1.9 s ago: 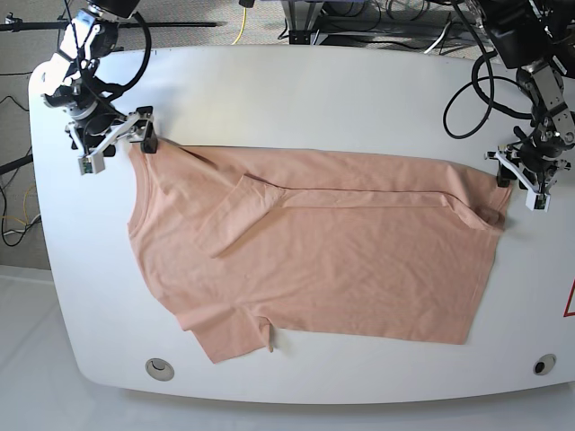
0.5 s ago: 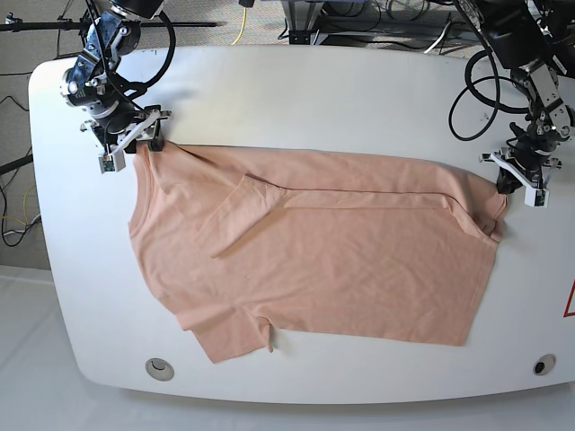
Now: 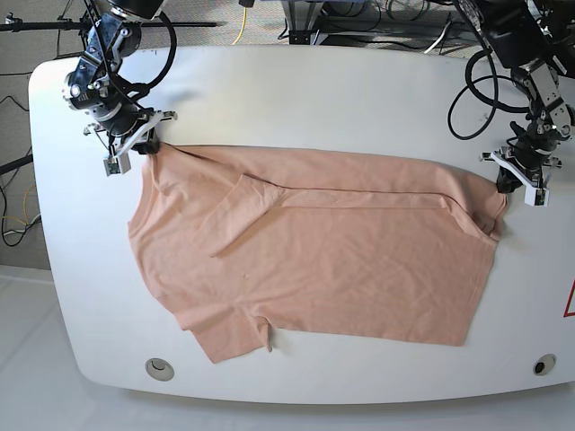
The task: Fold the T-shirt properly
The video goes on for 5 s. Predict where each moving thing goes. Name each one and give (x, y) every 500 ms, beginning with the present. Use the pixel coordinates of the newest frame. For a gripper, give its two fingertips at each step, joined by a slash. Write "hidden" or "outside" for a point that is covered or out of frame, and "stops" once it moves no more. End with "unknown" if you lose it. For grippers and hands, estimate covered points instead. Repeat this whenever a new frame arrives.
peach T-shirt: (311, 242) (308, 241) (307, 236) (307, 219) (307, 206) (304, 202) (296, 197) (287, 193) stops
robot's left gripper: (502, 189)/(501, 189) (489, 173)/(489, 173) (476, 151)/(475, 150) (486, 135)/(485, 135) (509, 125)/(509, 124) (503, 124)/(502, 124) (501, 122)/(501, 122) (500, 116)/(500, 116) (501, 115)/(501, 115) (504, 110)/(503, 110) (501, 136)/(501, 136)
robot's right gripper: (154, 152)/(151, 152) (149, 152)/(146, 152) (148, 143)/(145, 143) (142, 131)/(139, 132) (129, 119)/(126, 119) (129, 107)/(126, 107) (118, 97)/(115, 97) (115, 93)/(112, 93) (120, 93)/(117, 93) (125, 97)/(122, 97) (126, 97)/(123, 97)

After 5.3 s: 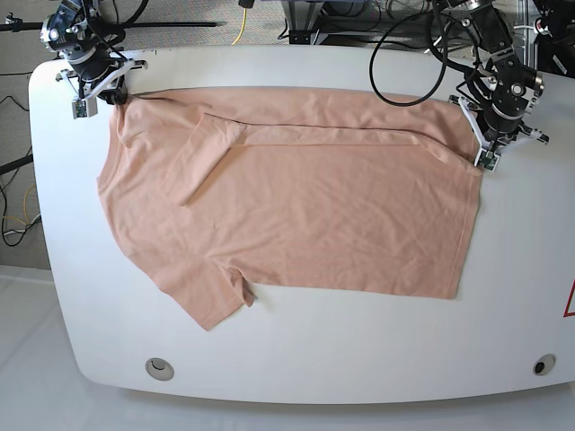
peach T-shirt: (286, 192) (286, 195) (290, 196) (294, 195) (297, 189) (305, 179) (315, 170) (325, 164) (310, 168) (302, 170) (302, 169)
robot's left gripper: (488, 146)/(488, 146) (466, 144)/(466, 144) (469, 146)/(469, 146) (474, 137)/(474, 137) (476, 131)/(476, 131) (483, 121)/(483, 121) (506, 96)/(506, 96) (505, 101)/(505, 101) (484, 116)/(484, 116) (477, 123)/(477, 123) (477, 123)/(477, 123)
robot's right gripper: (126, 97)/(123, 98) (126, 98)/(123, 98) (127, 98)/(123, 98) (127, 98)/(124, 98) (125, 90)/(122, 90) (125, 78)/(122, 79) (130, 74)/(127, 74) (131, 78)/(128, 78) (114, 77)/(112, 77) (113, 76)/(110, 76) (121, 77)/(96, 78)

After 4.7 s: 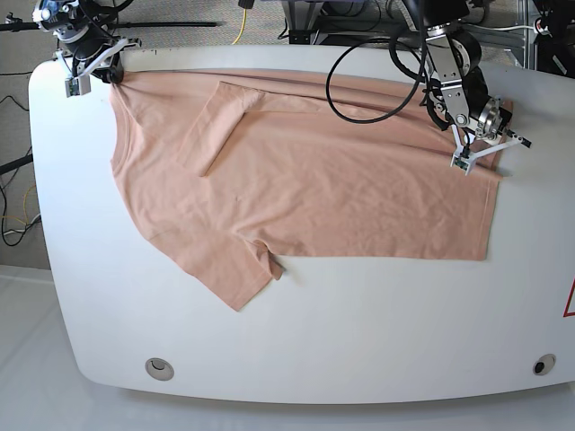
robot's left gripper: (476, 123)/(476, 123) (476, 123)/(476, 123) (477, 124)/(477, 124) (456, 133)/(456, 133) (457, 132)/(457, 132) (478, 128)/(478, 128) (494, 142)/(494, 142) (486, 180)/(486, 180) (504, 225)/(504, 225) (489, 239)/(489, 239) (458, 220)/(458, 220)
robot's right gripper: (113, 76)/(110, 76) (122, 73)/(91, 74) (119, 71)/(88, 74) (116, 82)/(84, 85) (118, 81)/(86, 84) (120, 89)/(88, 91) (138, 99)/(106, 104) (144, 110)/(111, 116) (154, 119)/(121, 126) (157, 151)/(124, 155) (152, 190)/(119, 191)

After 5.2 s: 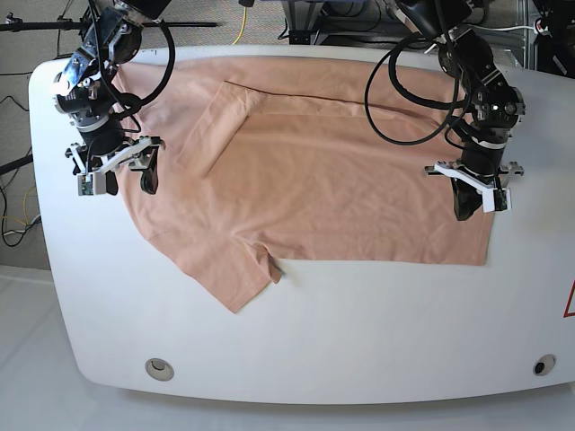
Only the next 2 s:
robot's left gripper: (462, 219)/(462, 219) (464, 219)/(464, 219) (477, 221)/(477, 221) (494, 234)/(494, 234) (511, 229)/(511, 229)
robot's right gripper: (150, 193)/(117, 193) (142, 205)/(109, 206) (141, 206)/(107, 207) (154, 220)/(120, 225) (147, 229)/(114, 232)

